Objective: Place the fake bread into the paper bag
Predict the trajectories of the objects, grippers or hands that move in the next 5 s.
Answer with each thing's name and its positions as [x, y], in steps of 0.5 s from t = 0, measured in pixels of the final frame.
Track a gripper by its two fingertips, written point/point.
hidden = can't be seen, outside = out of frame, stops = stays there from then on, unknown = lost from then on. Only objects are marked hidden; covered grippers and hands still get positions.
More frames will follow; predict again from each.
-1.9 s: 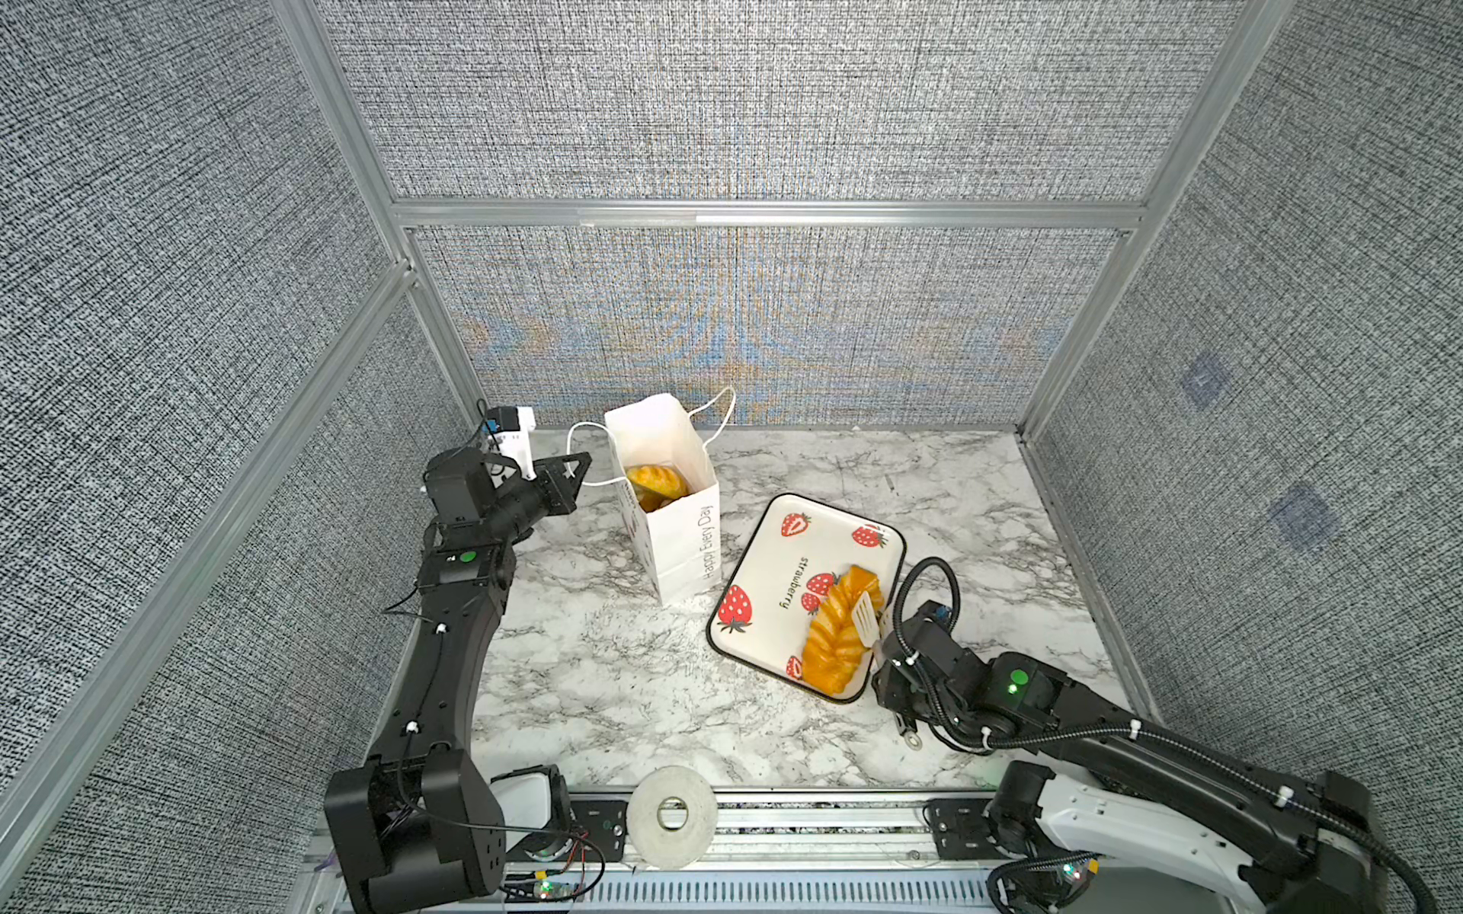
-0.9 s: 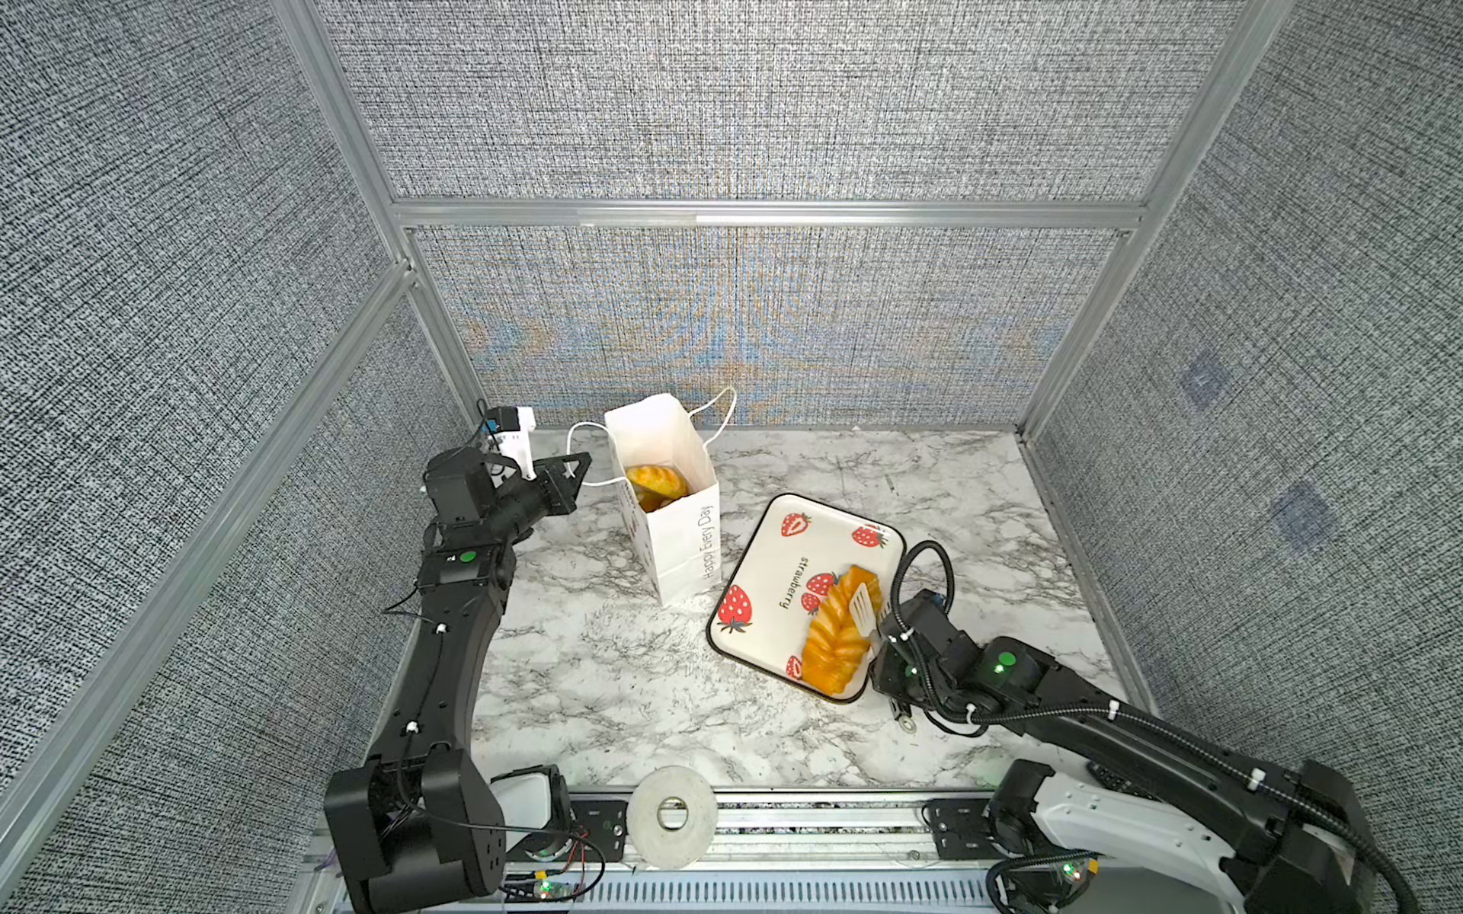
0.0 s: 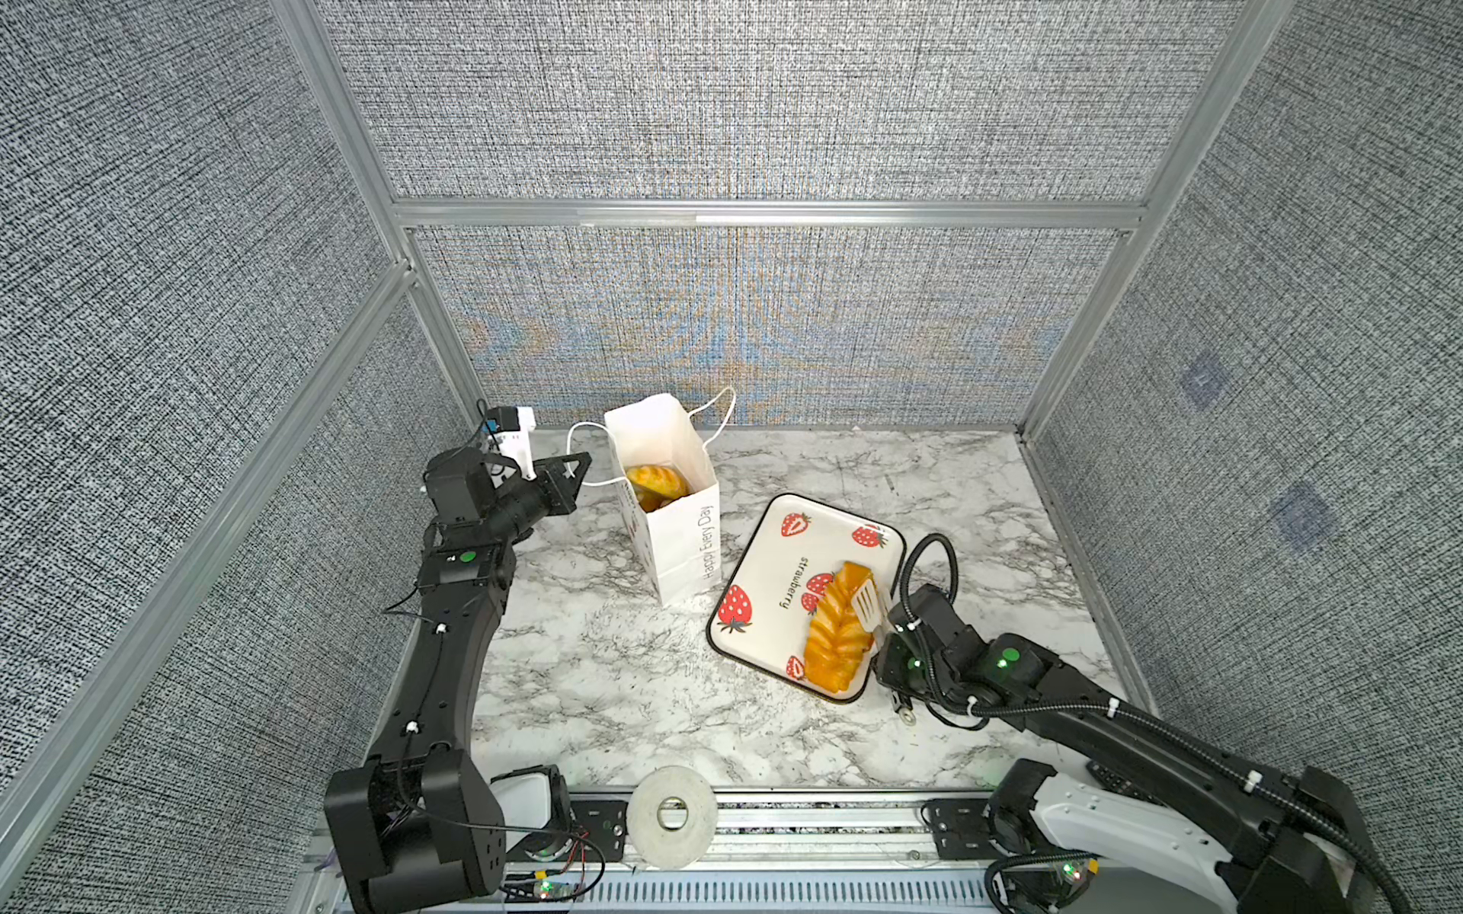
braided fake bread: [839, 626] [837, 619] [841, 619] [841, 622] [840, 622] [831, 602] [825, 555] [828, 501] [801, 451] [749, 422] [699, 398]
white-tipped metal tongs: [880, 638] [880, 631] [880, 628] [880, 622] [880, 618] [880, 599] [885, 562] [894, 517] [871, 468] [815, 435] [760, 407]
right gripper: [875, 663]/[892, 644] [875, 656]/[892, 638] [875, 654]/[892, 635] [878, 647]/[892, 628] [878, 639]/[892, 621] [875, 624]/[890, 610] [877, 591]/[894, 583] [885, 550]/[904, 546] [865, 505]/[886, 503] [813, 474]/[833, 470] [761, 447]/[780, 441]

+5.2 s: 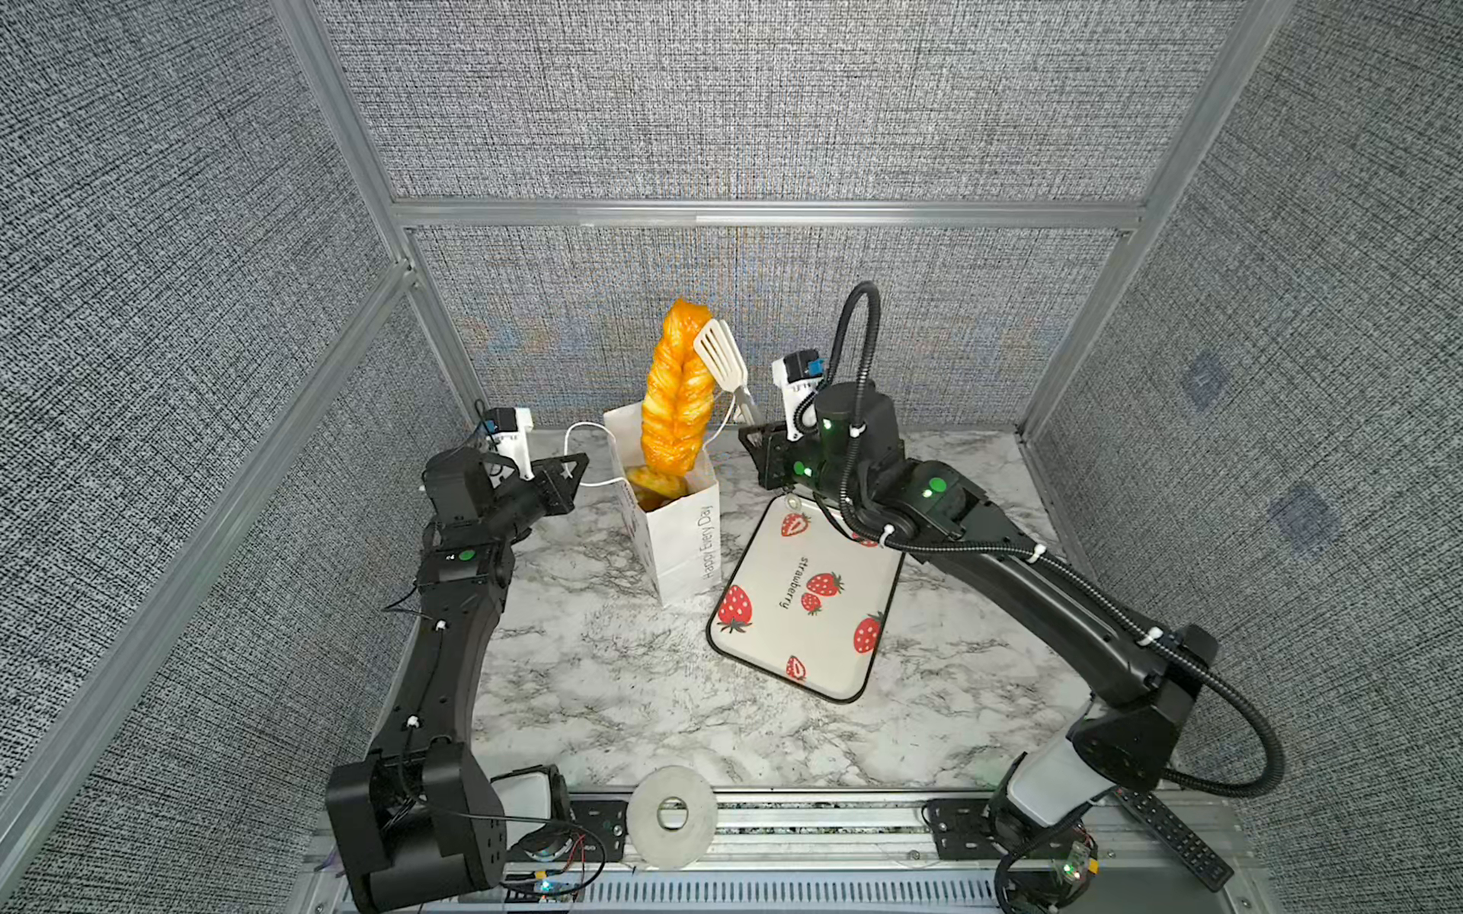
braided fake bread: [679, 388] [662, 423] [664, 457] [662, 475] stops
white-tipped metal tongs: [738, 395] [720, 422] [719, 457] [713, 475] [738, 450] [816, 436] [903, 455] [949, 483] [959, 503] [954, 513] [948, 519]
left gripper: [588, 457]/[583, 466] [588, 457]/[583, 466] [588, 457]/[583, 466] [588, 457]/[583, 466] [588, 457]/[583, 466] [588, 455]/[585, 464] [576, 446]/[594, 450] [540, 458]/[586, 452] [520, 500]/[566, 485] [534, 534]/[554, 525] [540, 543]/[558, 531]
right gripper: [741, 436]/[759, 430] [720, 459]/[740, 452] [721, 489]/[740, 479] [717, 505]/[737, 490] [737, 487]/[765, 477] [809, 478]/[844, 468] [892, 494]/[926, 487] [934, 512]/[966, 503] [943, 530]/[970, 519] [938, 540]/[961, 530] [930, 544]/[955, 539]

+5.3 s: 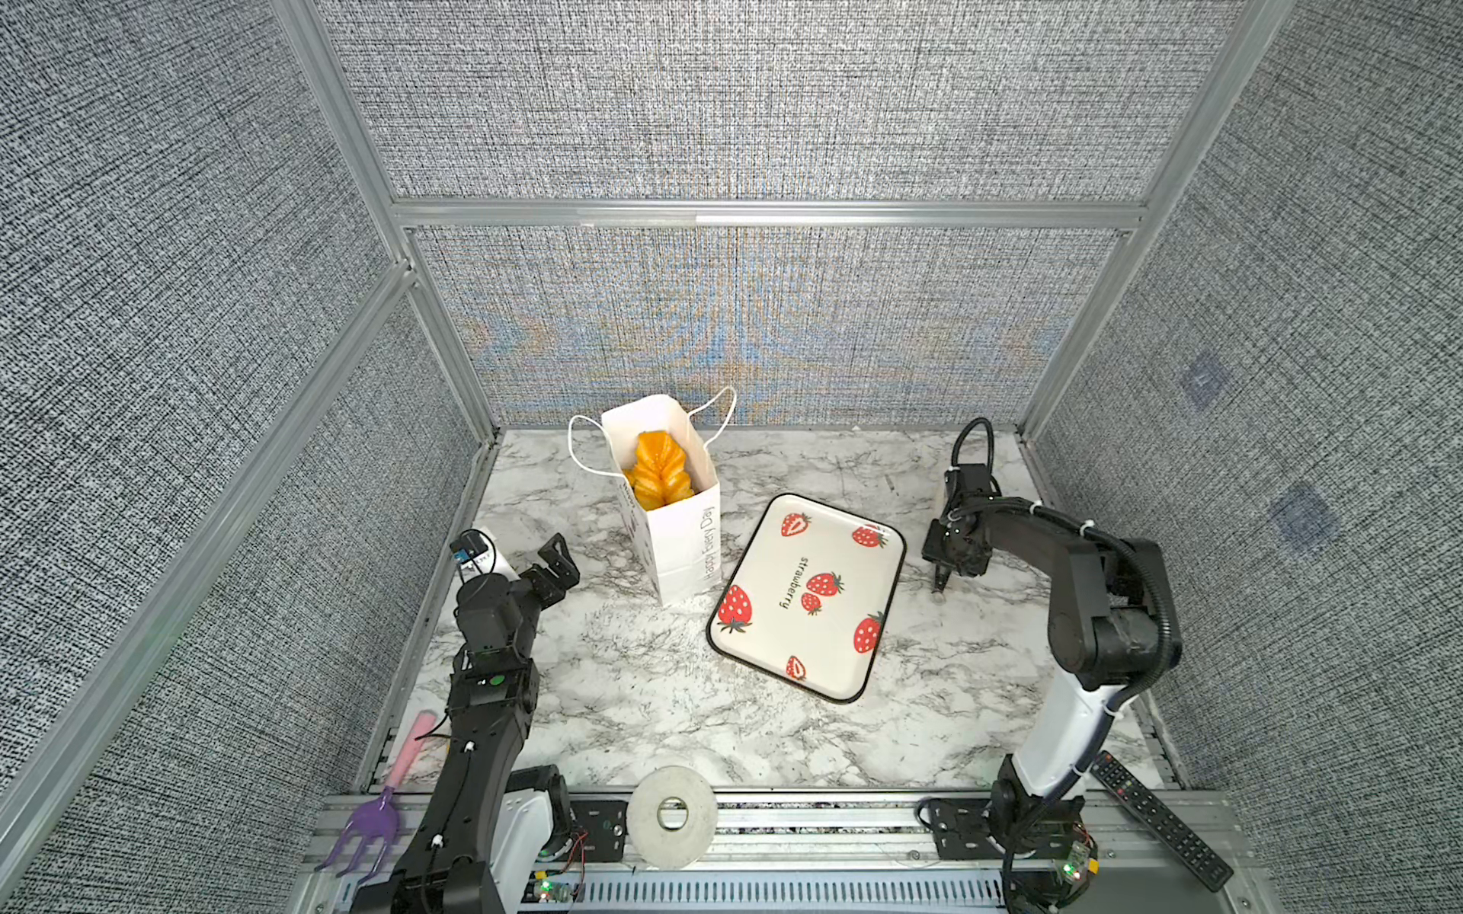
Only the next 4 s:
left gripper: [544, 548]/[560, 535] [541, 548]/[557, 534] [534, 544]/[564, 530] [524, 546]/[582, 535] [515, 562]/[586, 550] [517, 558]/[588, 548] stops
right gripper: [926, 546]/[951, 544] [920, 540]/[951, 539] [928, 533]/[961, 532] [936, 540]/[970, 537] [936, 559]/[972, 555] [939, 569]/[974, 567] stops

